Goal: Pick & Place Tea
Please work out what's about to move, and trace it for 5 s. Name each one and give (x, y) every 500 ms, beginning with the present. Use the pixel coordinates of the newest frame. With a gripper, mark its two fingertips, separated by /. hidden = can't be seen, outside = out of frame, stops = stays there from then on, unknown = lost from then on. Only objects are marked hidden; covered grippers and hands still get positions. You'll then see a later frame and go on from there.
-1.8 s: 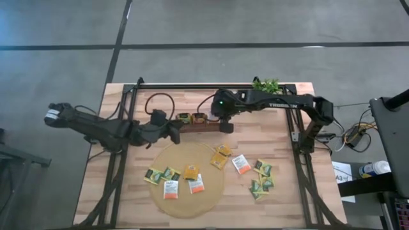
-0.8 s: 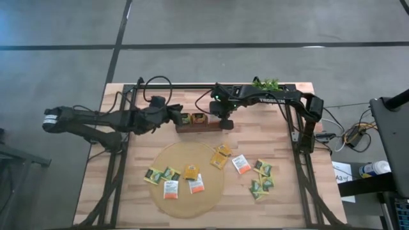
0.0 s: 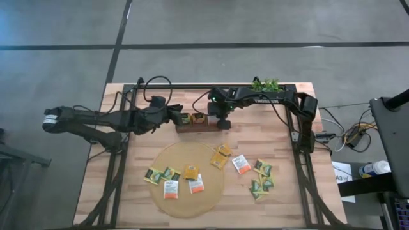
robot's left gripper: (180, 105)/(183, 106) (180, 105)/(183, 106) (180, 106)/(183, 106) (177, 121)/(180, 123) (177, 142)/(179, 143) (173, 160)/(175, 161) (170, 169)/(172, 171) (172, 165)/(174, 167) (175, 153)/(176, 155) (184, 139)/(186, 140) (184, 135)/(186, 137)
robot's right gripper: (215, 115)/(215, 115) (214, 113)/(214, 113) (216, 114)/(216, 110) (216, 114)/(216, 111) (215, 147)/(215, 144) (220, 176)/(220, 173) (215, 191)/(216, 188) (214, 192)/(215, 189) (228, 172)/(229, 169) (219, 150)/(219, 147) (225, 146)/(226, 144)

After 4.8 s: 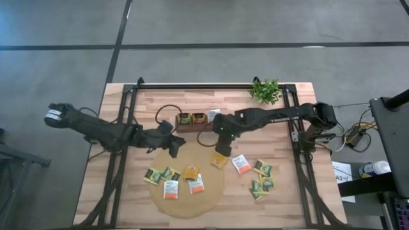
yellow tea bag: (191, 172) (191, 172) (191, 172) (191, 172) (191, 172) (191, 173) (191, 174) (191, 174) (193, 173) (195, 168) (196, 165)
green tea bag: (171, 175) (171, 175) (171, 175) (171, 175) (171, 175) (171, 175) hidden hidden (172, 174) (175, 169) (178, 166)
white and orange tea bag: (196, 183) (196, 183) (196, 183) (196, 183) (196, 183) (196, 183) (196, 184) (196, 184) (197, 183) (198, 178) (201, 175)
yellow tea bag: (219, 160) (219, 160) (219, 160) hidden hidden (220, 160) (220, 160) (220, 160) (221, 160) (222, 156) (224, 153)
round tan placemat: (186, 180) (186, 180) (186, 180) (186, 180) (186, 180) (186, 180) (186, 180) (187, 179) (188, 178) (190, 173) (193, 170)
robot's left gripper: (184, 140)/(186, 142) (182, 137)/(183, 140) (167, 158)/(169, 161) (166, 163)/(167, 166) (172, 157)/(172, 161) (182, 169)/(182, 173) (182, 176)/(183, 180) (186, 177)/(186, 180) (187, 177)/(186, 180) (189, 169)/(189, 172) (192, 163)/(192, 163)
robot's right gripper: (219, 142)/(220, 140) (224, 155)/(225, 153) (208, 158)/(209, 156) (211, 155)/(212, 153) (214, 161)/(215, 159) (206, 167)/(206, 165) (197, 174)/(197, 172) (197, 174)/(197, 172) stops

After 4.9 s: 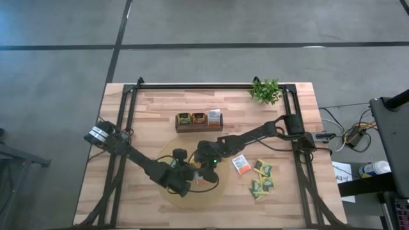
yellow tea bag: (196, 165) hidden hidden hidden hidden (184, 146) (181, 146) (181, 146) (181, 146) (182, 145) (186, 134)
robot's left gripper: (191, 165)/(191, 165) (192, 157)/(192, 157) (190, 146)/(190, 146) (190, 131)/(190, 131) (185, 129)/(185, 129) (176, 134)/(176, 135) (175, 137)/(177, 139) (174, 136)/(175, 137) (174, 140)/(176, 142) (178, 145)/(179, 146) (183, 136)/(183, 136)
robot's right gripper: (199, 176)/(199, 174) (201, 175)/(200, 173) (205, 158)/(205, 156) (216, 149)/(216, 146) (225, 149)/(225, 147) (195, 155)/(196, 153) (185, 154)/(185, 152) (186, 153)/(187, 151) (186, 153)/(187, 151) (186, 153)/(187, 151) (194, 145)/(195, 143)

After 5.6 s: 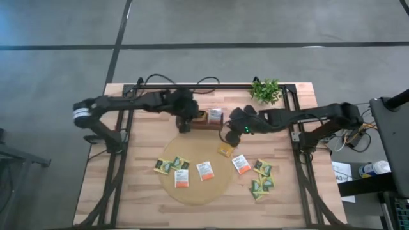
robot's left gripper: (197, 118)/(197, 118) (198, 116)/(198, 116) (199, 117)/(199, 117) (196, 109)/(196, 112) (199, 119)/(199, 121) (181, 151)/(181, 154) (171, 167)/(171, 170) (155, 159)/(156, 162) (156, 161)/(157, 162) (161, 164)/(163, 165) (160, 164)/(162, 166)
robot's right gripper: (228, 126)/(229, 124) (232, 128)/(234, 126) (233, 127)/(234, 125) (232, 127)/(234, 125) (231, 129)/(233, 127) (218, 148)/(219, 146) (202, 156)/(202, 154) (187, 162)/(188, 159) (182, 164)/(184, 161) stops

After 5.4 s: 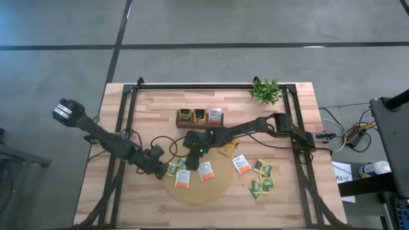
green tea bag: (170, 169) (173, 168) (177, 167) (180, 166) stops
robot's left gripper: (164, 167)/(166, 169) (175, 169)/(176, 170) (178, 165)/(179, 166) (178, 164)/(180, 165) (177, 163)/(179, 164) (174, 163)/(175, 164) (175, 164)/(176, 165) (174, 163)/(175, 164) (175, 163)/(177, 164) (175, 163)/(176, 163) (178, 164)/(179, 165)

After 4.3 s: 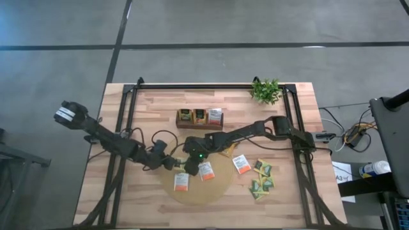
green tea bag: (181, 165) (181, 165) (182, 161) (184, 153) (185, 133) (187, 117) (187, 117) hidden hidden hidden (185, 116)
robot's left gripper: (175, 161)/(176, 162) (177, 164)/(179, 165) (178, 164)/(180, 164) (180, 160)/(180, 160) (178, 131)/(178, 131) (183, 114)/(183, 114) (183, 113)/(183, 113) (185, 116)/(185, 116) (186, 114)/(186, 115) (183, 105)/(183, 108) (189, 125)/(189, 128)
robot's right gripper: (187, 166)/(187, 164) (187, 166)/(187, 164) (187, 166)/(188, 164) (187, 164)/(187, 162) (198, 128)/(199, 126) (218, 117)/(219, 114) (229, 112)/(231, 111) (229, 113)/(230, 112) (229, 114)/(230, 112) (229, 114)/(230, 112) (228, 117)/(230, 116)

